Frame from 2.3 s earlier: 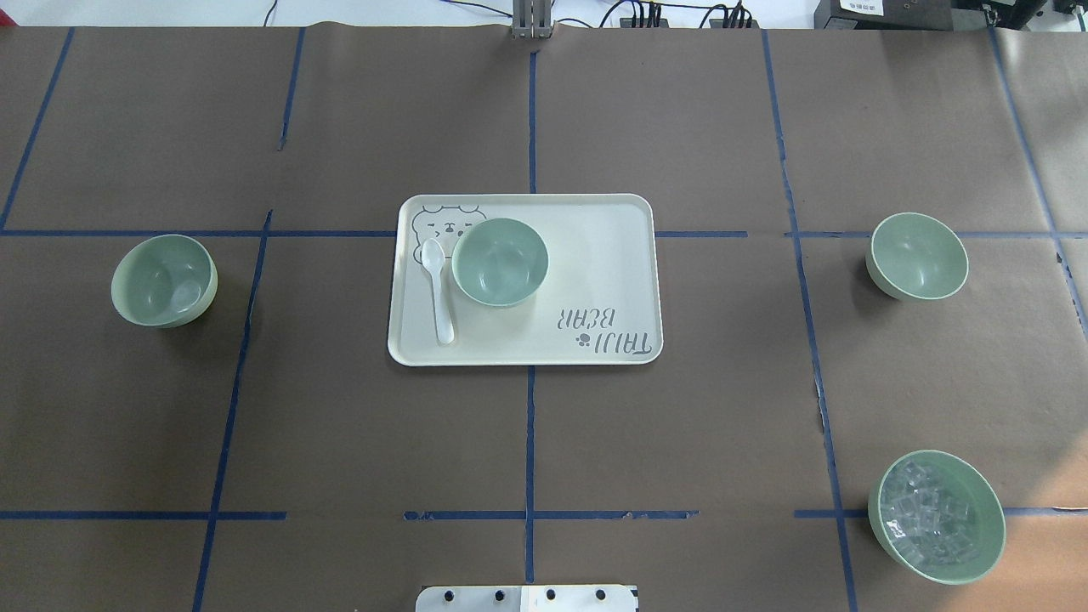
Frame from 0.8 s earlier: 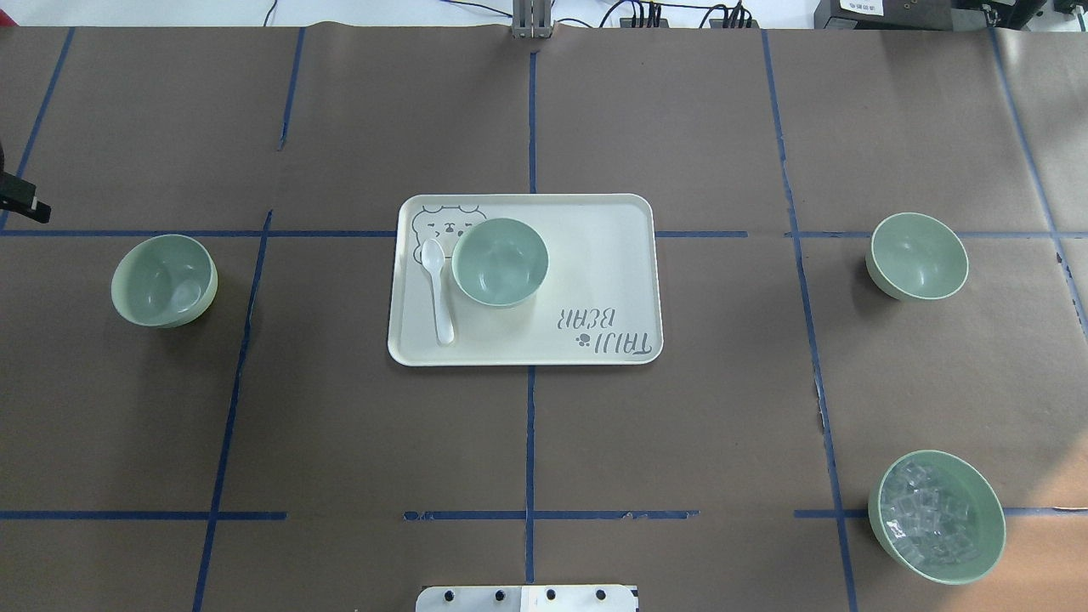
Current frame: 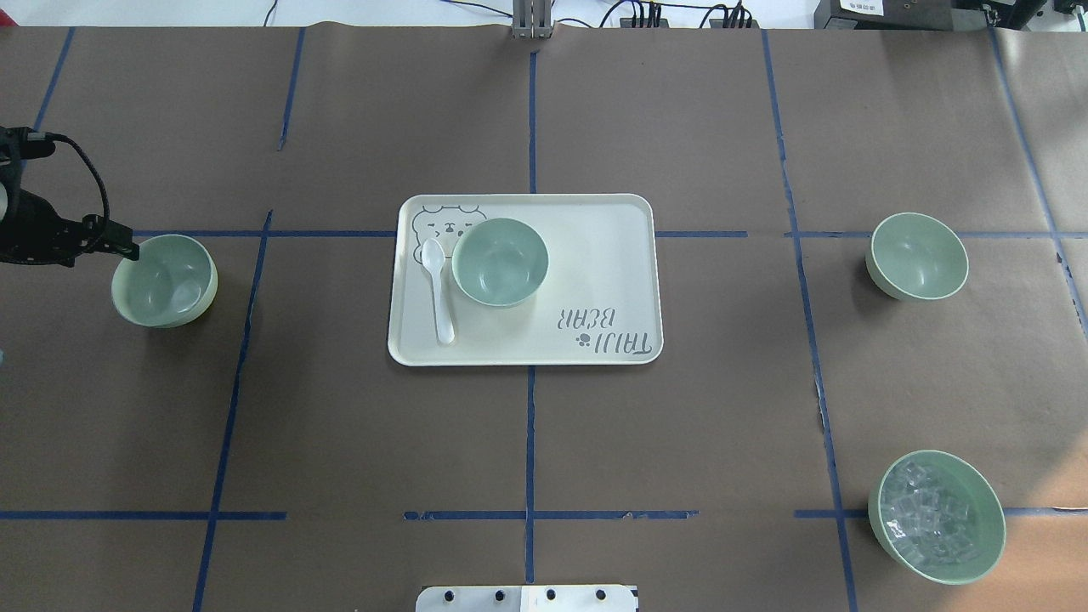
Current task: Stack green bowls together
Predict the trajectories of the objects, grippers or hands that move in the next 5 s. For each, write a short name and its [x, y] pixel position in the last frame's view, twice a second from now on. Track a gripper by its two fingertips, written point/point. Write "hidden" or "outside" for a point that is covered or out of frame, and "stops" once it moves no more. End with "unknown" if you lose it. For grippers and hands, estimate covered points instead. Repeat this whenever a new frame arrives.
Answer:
pale green bowl: [165, 280] [167, 280] [167, 280] [173, 273] [206, 241] [260, 199] [318, 203] [378, 209] [450, 229] [488, 243] [493, 249]
pale green bowl: [918, 257] [918, 257] [918, 257] [918, 257] [918, 257] [918, 257] [918, 257] [917, 254] [907, 233] [901, 217] [897, 204]
robot's left gripper: [82, 264]/[141, 259] [105, 285]/[155, 280] [126, 287]/[135, 286] [124, 282]/[127, 282] [164, 249]/[167, 249] [213, 216]/[216, 214] [281, 218]/[284, 216] [350, 236]/[353, 234] [403, 245]/[406, 244] [457, 270]/[460, 269] [459, 270]/[461, 268]
robot's right gripper: outside [1078, 203]/outside [1058, 208]/outside [1047, 217]/outside [1007, 236]/[1064, 243] [953, 247]/[1007, 254] [931, 254]/[980, 260] [931, 260]/[946, 262] [934, 248]/[937, 249] [928, 214]/[930, 215] [923, 204]/[925, 205]

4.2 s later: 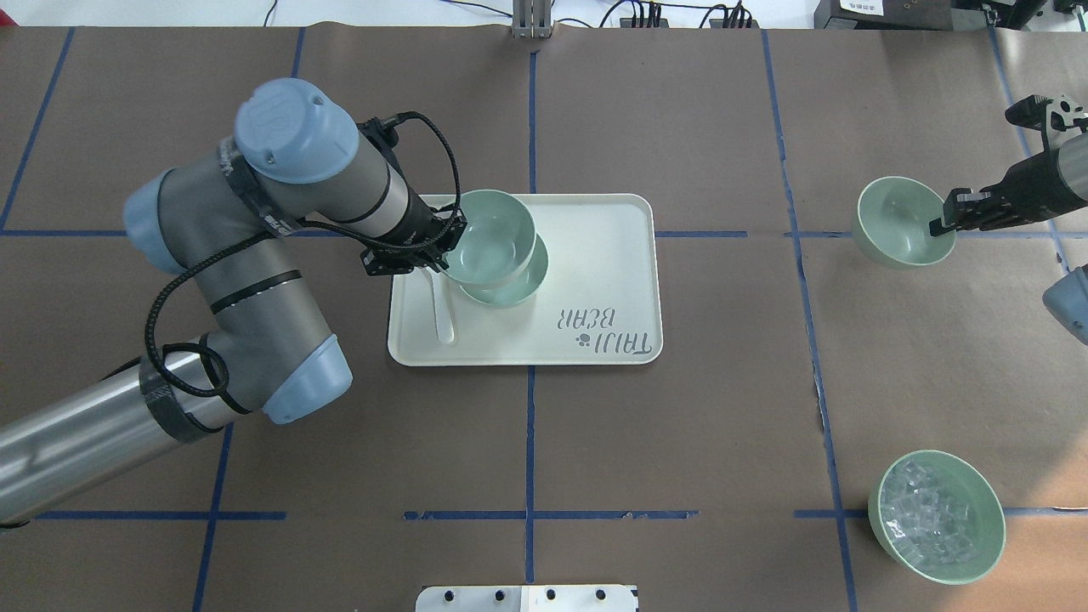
pale green bowl: [486, 240] [491, 246] [495, 252] stops
pale green bowl: [903, 223] [899, 210] [895, 198] [891, 186] [775, 170] [657, 155] [597, 172] [516, 231] [501, 244] [496, 246] [499, 252]
robot's left gripper: [437, 261]/[440, 260] [460, 271]/[462, 270] [455, 266]/[459, 264] [429, 264]/[471, 243] [372, 222]/[433, 199] [266, 182]/[332, 169] [163, 148]/[233, 146] [104, 134]/[176, 137] [92, 128]/[164, 131] stops
robot's right gripper: [931, 230]/[933, 230] [925, 207]/[928, 208] [922, 203]/[924, 203] [915, 195]/[918, 196] [823, 159]/[825, 160] [692, 163]/[695, 164] [604, 198]/[607, 199] [558, 243]/[561, 243] [541, 253]/[544, 253] [539, 248]/[542, 248] [529, 242]/[554, 248]

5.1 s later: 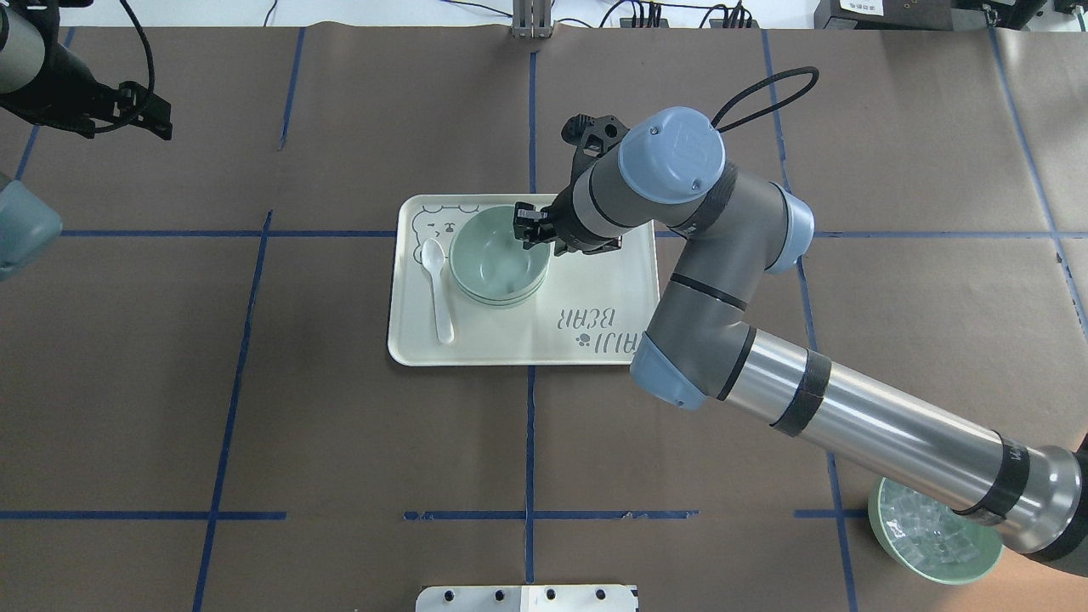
robot's left gripper: [91, 128]/[164, 131] [82, 125]/[155, 127] outside/[76, 115] outside outside outside outside stops
robot's right gripper: [525, 240]/[558, 248] [537, 206]/[598, 224] [672, 164]/[736, 178] [863, 170]/[926, 168] [1054, 195]/outside outside outside outside outside stops

